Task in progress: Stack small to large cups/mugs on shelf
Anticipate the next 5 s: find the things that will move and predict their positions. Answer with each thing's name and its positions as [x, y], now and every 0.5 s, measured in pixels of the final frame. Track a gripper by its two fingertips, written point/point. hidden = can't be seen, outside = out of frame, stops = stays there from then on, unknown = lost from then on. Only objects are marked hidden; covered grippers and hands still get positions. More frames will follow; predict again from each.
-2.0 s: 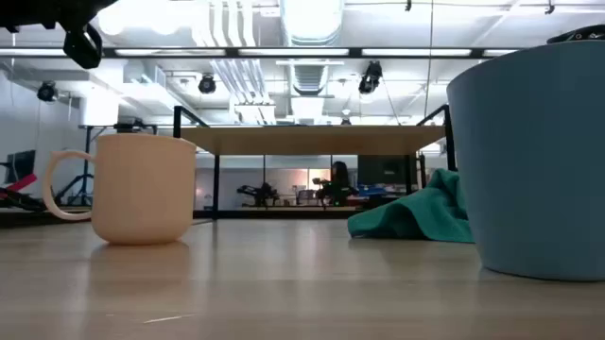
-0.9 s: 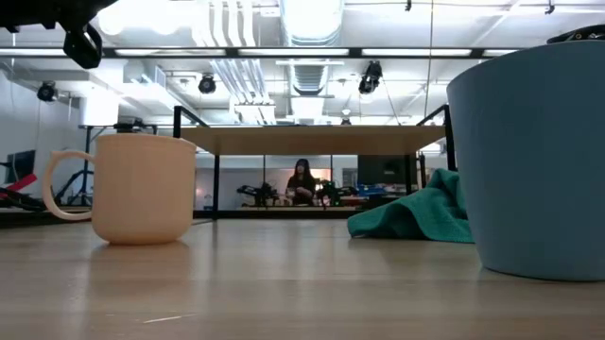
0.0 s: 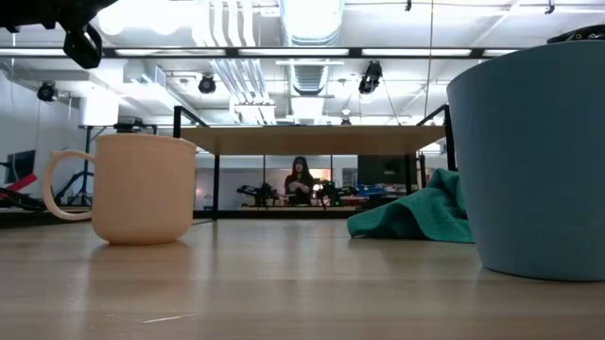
robot's right gripper: [482, 156]/[482, 156] [482, 156]/[482, 156] [482, 156]/[482, 156] [482, 155]/[482, 155] [477, 124]/[477, 124] [475, 106]/[475, 107] outside [585, 19]/[585, 19] outside outside outside

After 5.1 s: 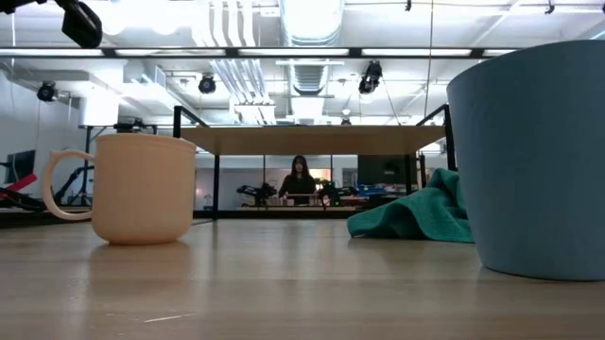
clear glass mug: hidden hidden hidden hidden hidden [435, 9] [313, 41] [273, 49] [275, 49] [278, 48] [270, 39]
robot's right gripper: outside outside outside outside outside [439, 17]/[439, 17] [317, 59]/[317, 59] [275, 64]/[275, 64] [283, 71]/[283, 71] [291, 71]/[291, 71] [283, 61]/[283, 61]

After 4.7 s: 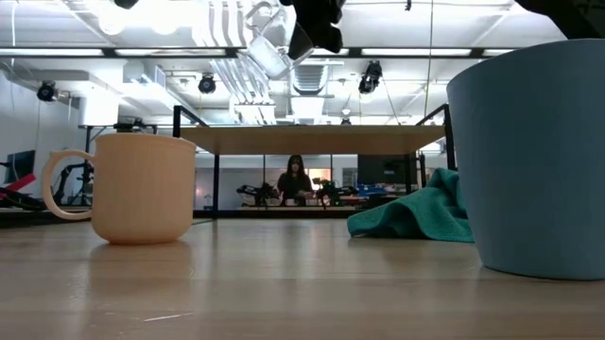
clear glass mug: [276, 44] [266, 35] [259, 32] [257, 32] [259, 31] [254, 27] [245, 25] [246, 25] [256, 43] [247, 77] [250, 93]
robot's left gripper: outside outside outside outside outside outside outside outside [232, 25]/[232, 25] [231, 61]/[231, 61] [241, 61]/[241, 61]
robot's right gripper: [287, 67]/[287, 67] [276, 58]/[276, 58] [269, 65]/[269, 65] [267, 62]/[267, 62] [271, 60]/[271, 60] [269, 60]/[269, 60] [259, 54]/[259, 54] [259, 55]/[259, 55] [261, 60]/[264, 64] [263, 46]/[268, 52] [269, 39]/[273, 44]

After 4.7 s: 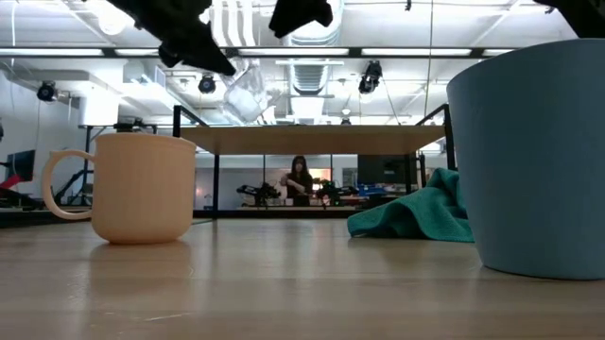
clear glass mug: [244, 91] [254, 94] [264, 97] [266, 102] [260, 103] stops
robot's left gripper: [233, 67]/[233, 67] [248, 75]/[248, 75] [252, 81]/[252, 81] [245, 101]/[246, 100] [242, 90]/[243, 89] [230, 110]/[231, 109] [232, 102]/[233, 101] [225, 98]/[227, 93] [186, 47]/[185, 37] [167, 52]/[163, 38] [154, 9]/outside
robot's right gripper: [268, 40]/[272, 45] [269, 40]/[273, 44] [270, 41]/[273, 45] [270, 41]/[274, 46] [270, 42]/[274, 46] [270, 42]/[274, 46] [270, 41]/[273, 46] [271, 42]/[275, 47] [294, 53]/[297, 57] [327, 54]/[331, 65] [335, 12]/[337, 27]

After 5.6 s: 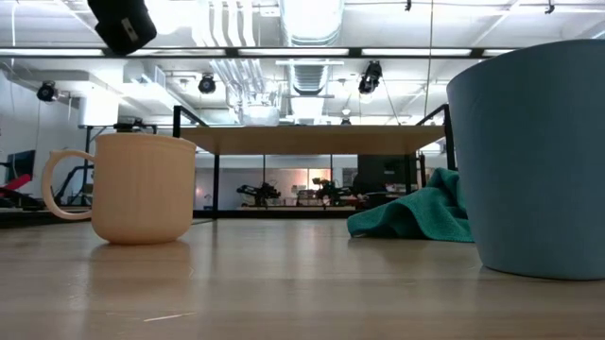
peach mug: [135, 188] [135, 188] [135, 188] [135, 188] [135, 188] [135, 188] [168, 142] [223, 66] [266, 20] [292, 35] [311, 62]
robot's left gripper: [145, 1]/outside [148, 37]/[137, 19] [160, 68]/[150, 49] [167, 113]/[159, 98] [168, 124]/[163, 111] [165, 147]/[161, 136] [171, 133]/[171, 132] [228, 3]/[228, 3] outside outside [311, 40]/[311, 40]
robot's right gripper: outside [388, 5]/[390, 22] [388, 5]/[387, 23] [388, 5]/[386, 22] [387, 5]/[385, 22] [386, 4]/[384, 21] [385, 4]/[383, 21] [369, 25]/[369, 34] outside outside outside

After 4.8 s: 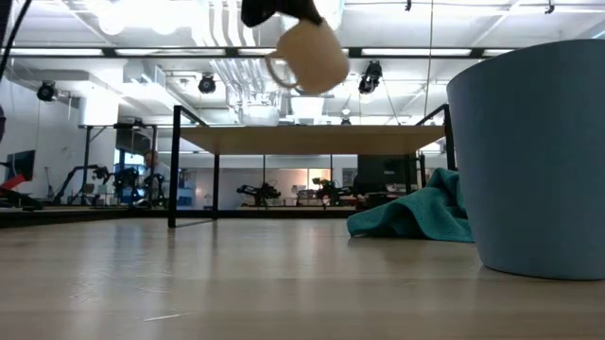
clear glass mug: [258, 103] [258, 103] [258, 103] [254, 103] [246, 103] [240, 103] stops
peach mug: [310, 58] [311, 68] [312, 78] [305, 87] [299, 93] [295, 96] [297, 98] [297, 99] [302, 101] stops
robot's left gripper: [316, 19]/[316, 19] [317, 36]/[317, 36] [322, 47]/[322, 47] [319, 55]/[319, 55] [312, 64]/[312, 64] [307, 70]/[307, 70] [310, 71]/[310, 71] [307, 75]/[311, 72] [315, 68]/[320, 64] [333, 35]/[336, 29] outside

